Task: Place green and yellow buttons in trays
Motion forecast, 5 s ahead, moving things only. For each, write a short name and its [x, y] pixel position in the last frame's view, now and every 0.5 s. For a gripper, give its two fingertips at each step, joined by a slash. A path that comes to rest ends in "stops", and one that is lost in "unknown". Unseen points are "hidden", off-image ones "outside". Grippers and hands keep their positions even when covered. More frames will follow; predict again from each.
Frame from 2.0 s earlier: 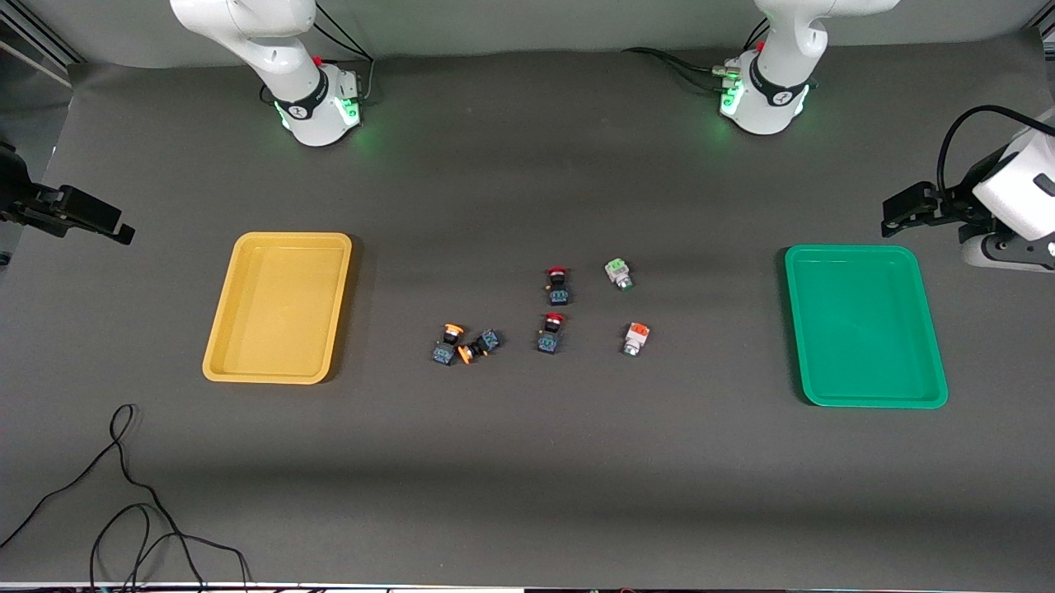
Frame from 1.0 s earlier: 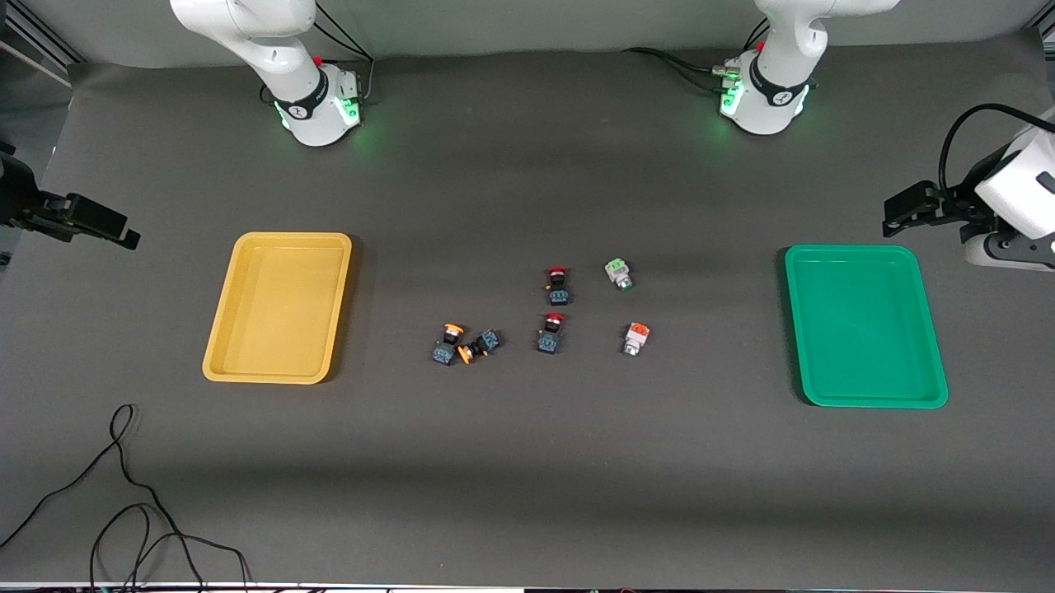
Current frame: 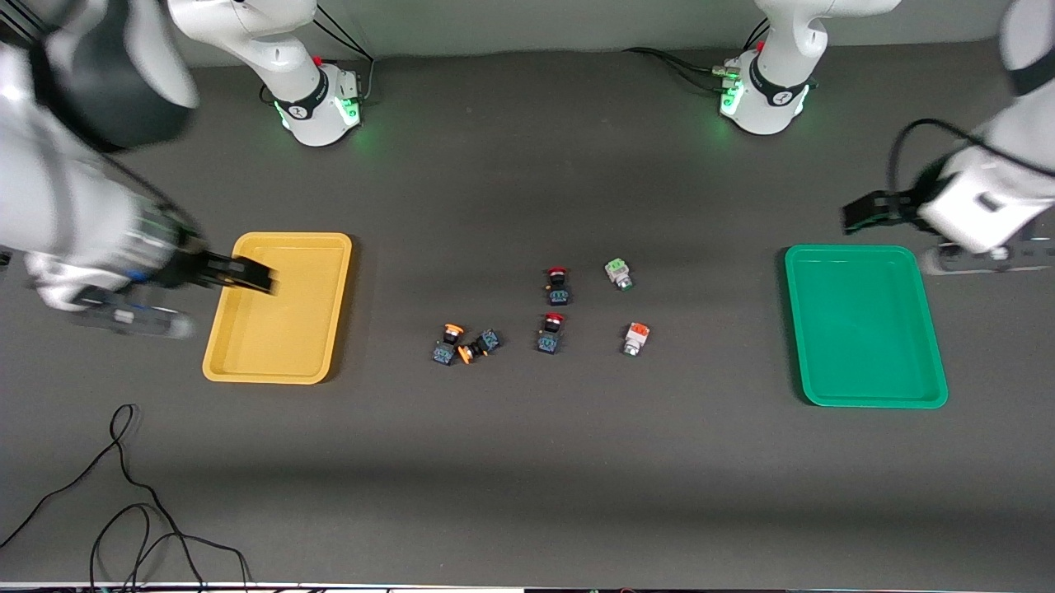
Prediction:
yellow-capped black button: [447, 344] [447, 344] [447, 344] [447, 344] [447, 344] [427, 339] [378, 330] [328, 321] [301, 312] stops
green and white button: [618, 273] [618, 273] [618, 273] [618, 273] hidden hidden hidden [809, 277] [832, 304] [830, 318] [823, 320]
robot's left gripper: [846, 228]/[913, 223] [681, 217]/[735, 201] [603, 196]/[651, 178] [596, 254]/[638, 238] [597, 280]/[635, 266] [605, 276]/[624, 269] [635, 283]/[654, 276] [768, 270]/[792, 267] [864, 297]/[887, 295] [813, 316]/[832, 316] [818, 322]/[859, 321]
robot's right gripper: [215, 282]/[272, 289] [341, 322]/[389, 335] [400, 341]/[441, 357] [412, 348]/[450, 364] [416, 348]/[452, 364] [428, 345]/[455, 357] [426, 351]/[442, 358] [329, 329]/[349, 335] [273, 318]/[292, 318] [290, 317]/[308, 316] [272, 313]/[314, 312]

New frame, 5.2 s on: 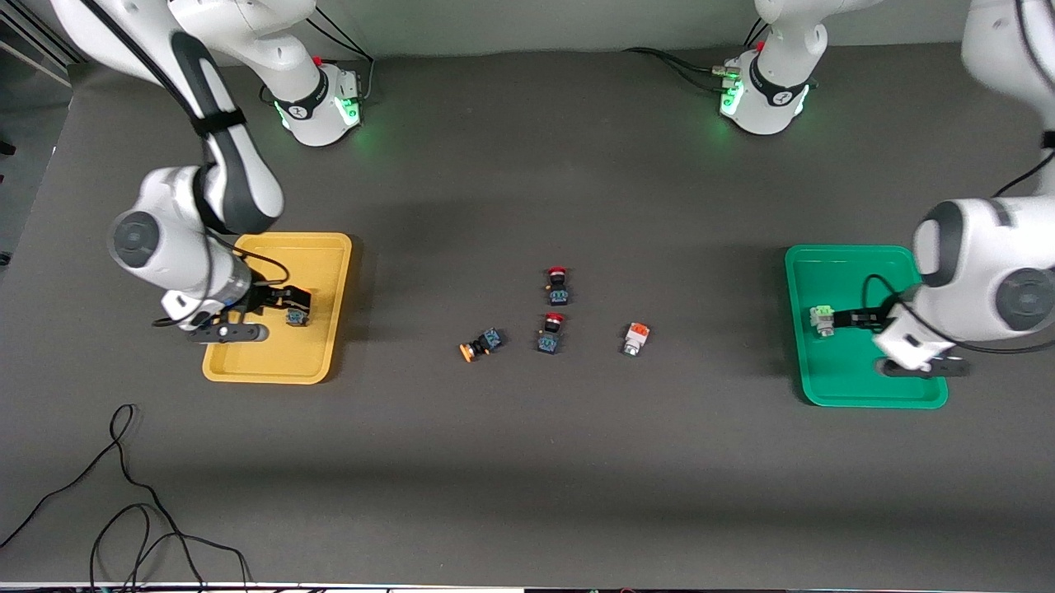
yellow-capped black button: [480, 346] [480, 346] [480, 346] [480, 346] [480, 346] [480, 346] [452, 344] [343, 320] [235, 306] [217, 306] [229, 310]
orange and white button: [635, 338] [635, 338] hidden hidden hidden hidden [701, 306] [822, 302] [905, 312] [889, 318] [885, 318]
robot's left gripper: [840, 322]/[891, 321] [780, 332]/[834, 341] [657, 308]/[705, 326] [615, 330]/[658, 347] [619, 340]/[654, 352] [621, 339]/[639, 343] [646, 332]/[666, 334] [807, 314]/[831, 311] [923, 318]/[946, 316] [877, 323]/[900, 322] [914, 311]/[967, 307]
robot's right gripper: [263, 311]/[306, 310] [249, 308]/[293, 319] [364, 314]/[396, 345] [430, 335]/[455, 368] [456, 331]/[481, 361] [468, 326]/[490, 350] [461, 342]/[474, 355] [339, 317]/[359, 325] [221, 304]/[242, 303] [211, 309]/[230, 306] [242, 314]/[260, 311]

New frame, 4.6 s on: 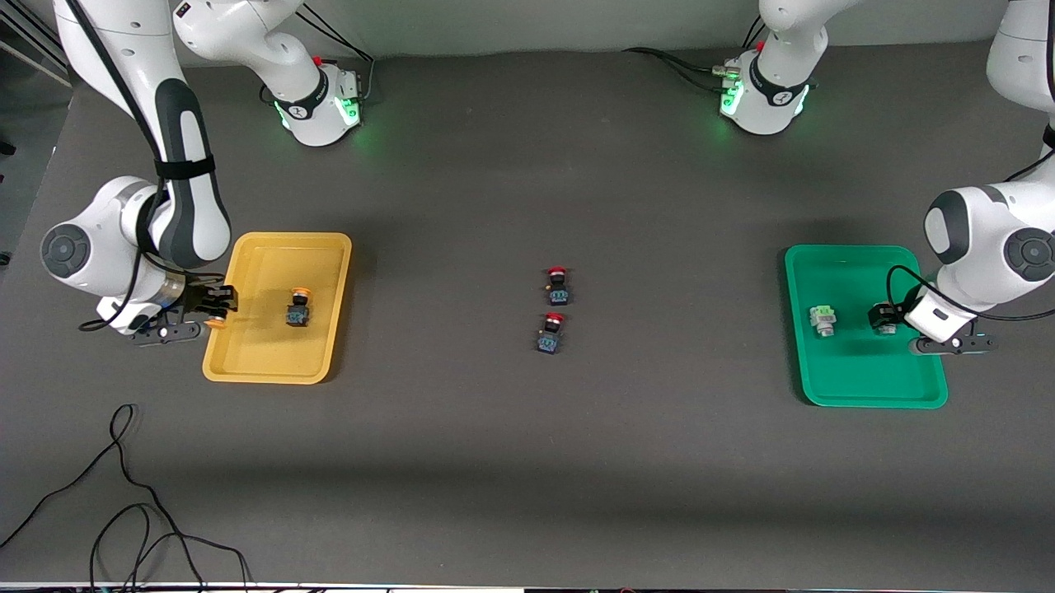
yellow-capped black button: [218, 306] [232, 311] [247, 316] [259, 320] stops
robot's left gripper: [876, 324]/[906, 323] [938, 301]/[996, 298] [966, 256]/[1033, 253] [907, 233]/[975, 236] [863, 236]/[931, 237] [870, 234]/[939, 235] stops
robot's right gripper: [214, 310]/[233, 307] [246, 315]/[263, 312] [246, 315]/[266, 312] [235, 318]/[273, 310] [224, 318]/[264, 315] [144, 275]/[199, 280] [97, 240]/[159, 248] [90, 240]/[155, 250] [77, 250]/[142, 257] [62, 244]/[128, 247] [33, 237]/[100, 240]

